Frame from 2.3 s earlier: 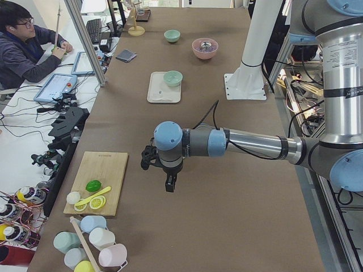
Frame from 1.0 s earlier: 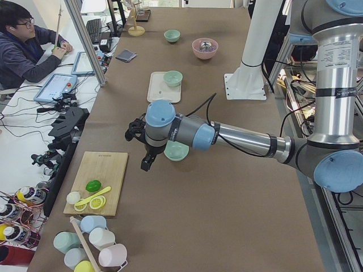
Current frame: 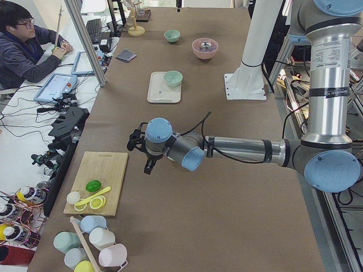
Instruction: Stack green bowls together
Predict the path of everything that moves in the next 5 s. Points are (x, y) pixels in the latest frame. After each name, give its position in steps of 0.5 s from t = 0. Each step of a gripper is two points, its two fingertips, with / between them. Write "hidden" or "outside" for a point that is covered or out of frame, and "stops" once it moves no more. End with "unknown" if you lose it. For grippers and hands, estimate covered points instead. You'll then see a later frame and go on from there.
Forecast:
green bowl: hidden hidden hidden (176, 151) (176, 151) (176, 151) (175, 147) (173, 141) (172, 128) (171, 100) (172, 80)
robot's left gripper: (149, 170)/(157, 152) (156, 164)/(161, 149) (162, 161)/(166, 149) (168, 162)/(170, 155) (171, 162)/(172, 157) (172, 161)/(173, 158) (172, 161)/(173, 159) (172, 157)/(172, 156) (166, 138)/(166, 137) (165, 107)/(166, 107) (172, 86)/(172, 86)
robot's right gripper: (178, 10)/(176, 5) (174, 19)/(173, 13) stops

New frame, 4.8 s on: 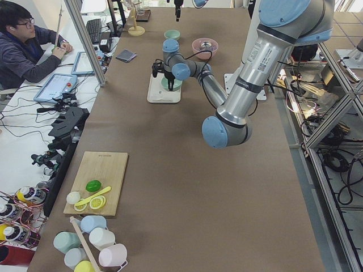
green bowl: (171, 83) (173, 75) (174, 74) (174, 75) (174, 75) (173, 76) (173, 76) (173, 76) (173, 76) hidden hidden
robot's left gripper: (171, 92)/(171, 91) (173, 81)/(173, 81) (174, 81)/(174, 80) (174, 82)/(174, 81) (175, 82)/(174, 82) (175, 82)/(175, 82) (174, 83)/(174, 82) (173, 83)/(173, 83) (173, 83)/(173, 82) (173, 82)/(172, 75) (173, 88)/(174, 77)

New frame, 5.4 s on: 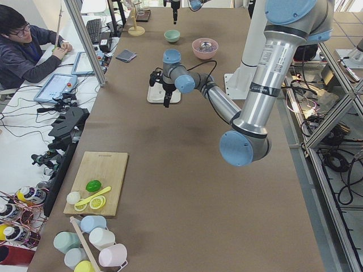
green bowl: (172, 36) (172, 36) (172, 36) (172, 36) (172, 36) (171, 35) (170, 35) (169, 36) (171, 45) (173, 55) (173, 64)
robot's left gripper: (167, 107)/(171, 96) (169, 134)/(172, 121) (169, 138)/(172, 124) (169, 138)/(172, 124) (170, 138)/(172, 124) (170, 138)/(172, 125) (170, 139)/(172, 125) (168, 140)/(171, 126) (159, 157)/(165, 141) (153, 193)/(163, 174) (155, 202)/(166, 182)
robot's right gripper: (174, 23)/(173, 17) (168, 26)/(168, 21) (168, 31)/(169, 27) (171, 31)/(172, 28) (172, 31)/(172, 29) (172, 31)/(172, 30) (171, 30)/(171, 30) (167, 28)/(167, 28) (167, 34)/(167, 33) (172, 48)/(173, 47) (175, 58)/(175, 58)

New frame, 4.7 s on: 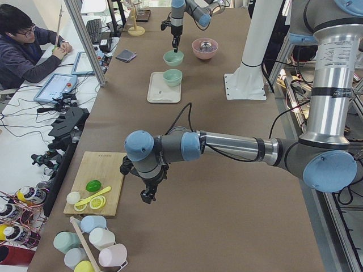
green bowl: (174, 58) (173, 67) (171, 70) (170, 73) (171, 74) stops
robot's left gripper: (154, 199)/(164, 179) (156, 203)/(167, 183) (157, 203)/(167, 183) (156, 203)/(167, 183) (156, 202)/(166, 183) (155, 202)/(166, 182) (156, 203)/(167, 183) (156, 203)/(167, 183) (157, 204)/(168, 184) (160, 207)/(170, 187) (163, 208)/(169, 187)
robot's right gripper: (174, 52)/(174, 51) (175, 61)/(175, 60) (173, 64)/(173, 64) (172, 67)/(172, 66) (172, 67)/(172, 67) (173, 68)/(173, 68) (173, 69)/(173, 69) (169, 68)/(171, 63) (166, 55)/(168, 48) (166, 35)/(165, 28) (174, 15)/(172, 9)

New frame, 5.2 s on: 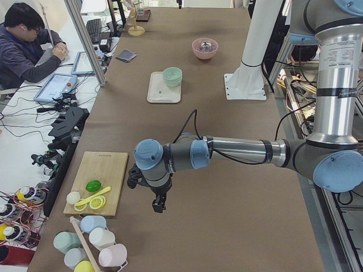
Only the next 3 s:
robot's left gripper: (163, 208)/(170, 187) (163, 207)/(169, 186) (160, 203)/(167, 183) (159, 200)/(167, 180) (162, 202)/(169, 182) stops
robot's right gripper: (179, 7)/(177, 2) (188, 4)/outside stops

